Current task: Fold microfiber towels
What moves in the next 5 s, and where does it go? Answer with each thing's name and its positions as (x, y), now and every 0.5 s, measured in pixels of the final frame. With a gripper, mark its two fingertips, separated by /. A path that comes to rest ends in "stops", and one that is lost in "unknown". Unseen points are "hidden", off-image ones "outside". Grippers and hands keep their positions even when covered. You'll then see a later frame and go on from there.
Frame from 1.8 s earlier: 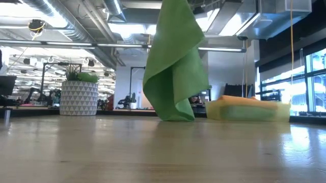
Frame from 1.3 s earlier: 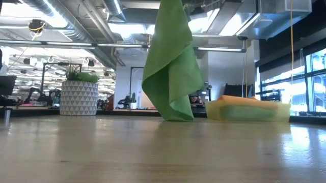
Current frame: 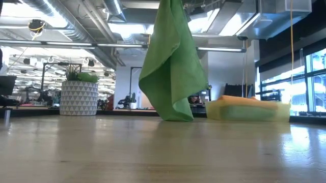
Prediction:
green microfiber towel: (172, 63) (173, 63) (174, 64) (174, 65) (174, 66) (162, 65) (150, 65) (139, 64) (135, 84) (135, 100) (139, 107)
robot's left gripper: outside outside (153, 22)/(163, 20) (160, 47)/(170, 47) (159, 49)/(159, 49) (114, 20)/(114, 20) (101, 18)/(101, 18) (99, 15)/(99, 15) (59, 28)/(59, 28) (70, 77)/(70, 77) (93, 85)/(93, 85)
robot's right gripper: outside outside outside outside outside outside (171, 8)/(171, 9) (192, 27)/(192, 27) (255, 50)/(255, 51) (200, 81)/(200, 81) (205, 100)/(205, 100)

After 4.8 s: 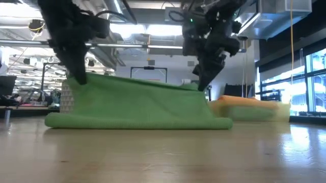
green microfiber towel: (139, 106) (141, 108) (139, 111) (133, 115) (131, 117) (131, 117) (133, 119) (140, 120) (145, 121) (149, 122) (150, 123)
robot's left gripper: (83, 84)/(83, 84) (97, 87)/(97, 87) (83, 97)/(83, 97) (87, 98)/(87, 98) (83, 98)/(85, 98) (97, 72)/(100, 71) (74, 124)/(76, 125) (70, 120)/(73, 121) (78, 119)/(80, 120) (90, 131)/(92, 129) (130, 105)/(132, 100)
robot's right gripper: (199, 90)/(199, 91) (207, 104)/(207, 104) (193, 100)/(193, 100) (194, 101)/(194, 101) (195, 98)/(195, 99) (169, 100)/(169, 100) (179, 120)/(179, 120) (199, 120)/(199, 120) (191, 83)/(190, 87) (230, 82)/(230, 83) (225, 41)/(225, 42)

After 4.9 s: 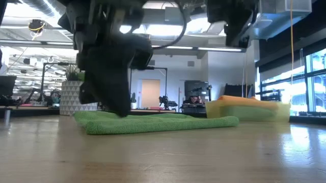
green microfiber towel: (150, 123) (150, 123) (148, 123) (142, 125) (142, 125) (142, 125) (141, 123) (141, 114) (148, 111) (166, 108) (178, 108)
robot's left gripper: (121, 117)/(123, 113) (110, 70)/(110, 63) (91, 99)/(90, 97) (105, 129)/(106, 125) (104, 100)/(105, 95) (95, 42)/(95, 37) (68, 31)/(67, 25) (38, 18)/(35, 10) (57, 13)/(54, 6) (56, 22)/(54, 16) (66, 24)/(64, 18)
robot's right gripper: (228, 46)/(228, 46) (235, 26)/(235, 27) (214, 6)/(214, 7) (219, 5)/(218, 7) (174, 34)/(169, 44) (114, 115)/(114, 112) (132, 145)/(130, 141) (141, 80)/(141, 80) (150, 83)/(150, 83) (191, 88)/(191, 88) (203, 86)/(203, 86)

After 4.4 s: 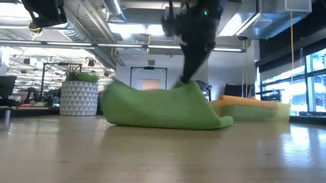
green microfiber towel: (164, 108) (176, 108) (188, 108) (197, 109) (199, 114) (198, 116) (198, 116) (194, 116) (191, 109) (204, 79) (228, 66)
robot's left gripper: (55, 21)/(53, 15) (59, 22)/(57, 16) (88, 23)/(87, 18) (90, 19)/(89, 14) (91, 17)/(91, 12) (94, 13)/(94, 8) (94, 13)/(94, 7) (93, 12)/(92, 6) (83, 4)/outside (85, 7)/(85, 0) (86, 5)/outside
robot's right gripper: (184, 82)/(184, 82) (205, 94)/(205, 94) (206, 84)/(206, 84) (201, 90)/(201, 89) (203, 102)/(204, 102) (194, 89)/(198, 89) (203, 103)/(199, 102) (206, 132)/(203, 130) (196, 124)/(196, 124) (204, 56)/(204, 56) (225, 47)/(225, 47)

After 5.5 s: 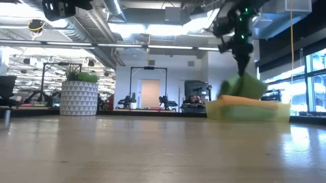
green microfiber towel: (242, 88) (244, 92) (246, 95) (246, 96) (246, 96) (246, 95) (247, 95) (248, 96) stops
robot's left gripper: (90, 8)/(90, 1) (100, 16)/(100, 10) (98, 16)/(99, 10) (98, 16)/(99, 10) (94, 14)/(94, 7) (92, 12)/(93, 6) (94, 9)/(95, 2) (95, 9)/(96, 2) (95, 9)/(96, 3) (93, 8)/(93, 1) (80, 2)/outside
robot's right gripper: (239, 75)/(239, 75) (255, 95)/(255, 95) (240, 80)/(241, 81) (244, 82)/(247, 81) (249, 87)/(255, 89) (251, 103)/(257, 103) (254, 102)/(254, 102) (253, 96)/(254, 96) (235, 77)/(241, 79) (235, 105)/(237, 106) (231, 102)/(233, 103)

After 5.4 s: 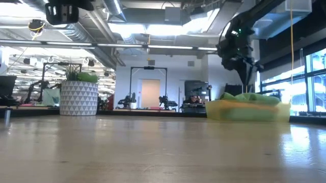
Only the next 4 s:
robot's left gripper: (91, 8)/(92, 1) (91, 5)/outside (92, 9)/(93, 2) (97, 9)/(98, 2) (104, 3)/outside (104, 4)/outside (94, 2)/outside outside (82, 21)/(83, 17)
robot's right gripper: (243, 84)/(245, 85) (269, 110)/(271, 109) (245, 84)/(248, 84) (227, 99)/(229, 99) (225, 100)/(227, 100) (225, 70)/(227, 71) (233, 104)/(236, 105) (234, 102)/(236, 103) (230, 55)/(231, 57)

